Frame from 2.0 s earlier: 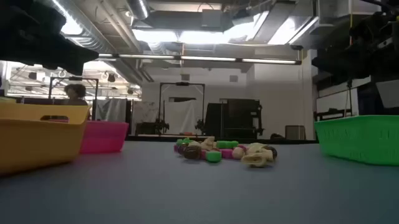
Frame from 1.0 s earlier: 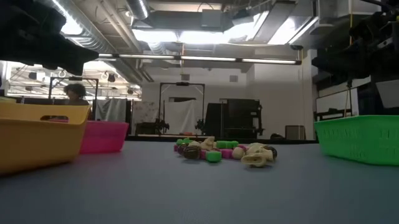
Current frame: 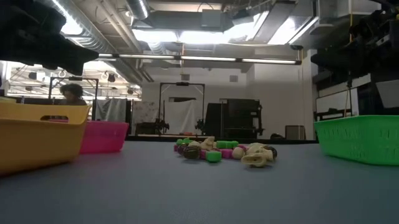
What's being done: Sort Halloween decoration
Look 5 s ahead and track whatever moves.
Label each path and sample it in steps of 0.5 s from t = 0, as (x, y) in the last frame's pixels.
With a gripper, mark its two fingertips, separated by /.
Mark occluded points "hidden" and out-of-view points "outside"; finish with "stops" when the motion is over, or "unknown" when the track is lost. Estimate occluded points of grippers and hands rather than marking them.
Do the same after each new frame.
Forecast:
robot's right gripper: (312, 58)/(311, 59) (325, 9)/(317, 18) (289, 12)/(281, 29) (244, 65)/(240, 72) (219, 108)/(215, 108) (212, 135)/(207, 132) (209, 146)/(203, 144) (210, 149)/(207, 146) stops

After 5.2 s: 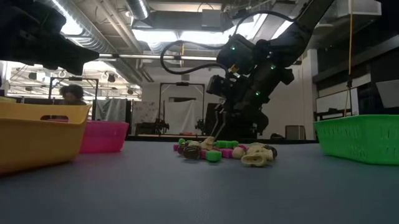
beige ball: hidden hidden hidden (231, 119) (298, 91) (368, 95) hidden hidden hidden hidden hidden
robot's left gripper: (99, 54)/(99, 54) (99, 54)/(99, 54) (99, 54)/(99, 54) (99, 54)/(99, 54) (99, 54)/(99, 54) (99, 54)/(99, 54) (99, 53)/(99, 53) (103, 16)/(103, 16) (125, 12)/(123, 7) (184, 34)/(186, 29) (207, 85)/(209, 82)
robot's right gripper: (211, 149)/(208, 147) (210, 149)/(208, 147) (210, 148)/(209, 146) (230, 115)/(228, 116) (316, 89)/(312, 92) (382, 94)/(369, 99) (387, 92)/(364, 101) (346, 68)/(329, 76) (330, 61)/(316, 67) (298, 58)/(289, 60) (291, 53)/(283, 55)

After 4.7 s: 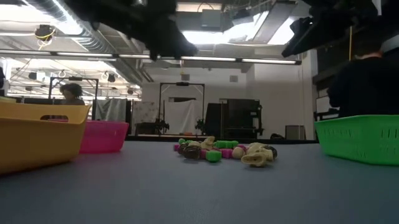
green toy bone: (185, 143) (185, 143) (185, 143) (185, 143) (185, 143) (185, 143) (186, 139) (193, 116) (128, 104) hidden hidden
robot's left gripper: (197, 57)/(199, 53) (205, 104)/(207, 102) (195, 132)/(195, 131) (188, 142)/(189, 142) (185, 144)/(186, 144) (185, 144)/(185, 144) (190, 140)/(190, 140) (195, 112)/(195, 111) (128, 102)/(128, 101) (96, 110)/(94, 108) (99, 111)/(97, 108)

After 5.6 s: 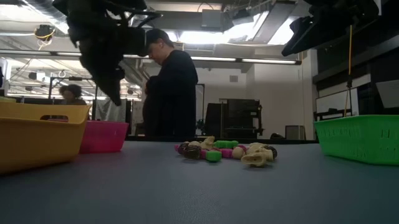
robot's left gripper: (123, 105)/(121, 99) (180, 66)/(180, 54) (221, 41)/(219, 24) (220, 100)/(221, 94) (201, 126)/(200, 126) (198, 147)/(197, 151) (192, 153)/(191, 157) (193, 152)/(192, 155) (193, 152)/(193, 155) (196, 150)/(195, 152) (202, 145)/(202, 146)

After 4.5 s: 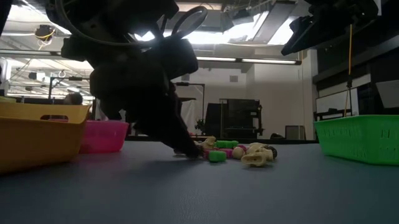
brown striped ball: (196, 152) (195, 152) (196, 153) (196, 153) (197, 152) (198, 151) (176, 132) (121, 86) (81, 68) hidden hidden
robot's left gripper: (196, 150)/(195, 152) (202, 145)/(202, 146) (201, 154)/(201, 155) (197, 157)/(197, 159) (196, 158)/(196, 159) (200, 154)/(201, 155) (207, 126)/(208, 126) (139, 80)/(134, 74) outside outside (28, 98)/(2, 76)
robot's right gripper: (291, 52)/(283, 54) (291, 52)/(283, 54) (291, 52)/(283, 54) (291, 52)/(283, 54) (291, 52)/(283, 54) (291, 52)/(283, 54) (291, 52)/(283, 54) (291, 52)/(283, 54) (292, 52)/(283, 55) (291, 59)/(284, 59) (314, 22)/(299, 32)

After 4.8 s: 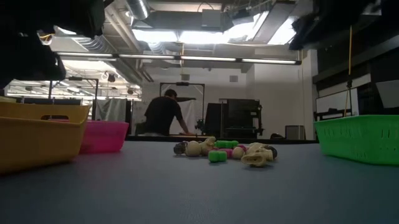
green toy bone: (218, 156) (218, 156) (218, 156) (218, 156) (218, 156) (218, 156) (218, 156) (218, 156) hidden hidden (230, 156)
robot's left gripper: outside (94, 90)/(85, 71) (199, 59)/(204, 49) (208, 111)/(213, 105) (209, 140)/(215, 137) (222, 143)/(230, 144) (208, 155)/(215, 157) (211, 153)/(219, 154) (216, 162)/(225, 163) (216, 163)/(221, 164) (217, 164)/(219, 164)
robot's right gripper: (304, 37)/(292, 44) (298, 50)/(287, 52) (283, 64)/(273, 64) (283, 70)/(273, 69) stops

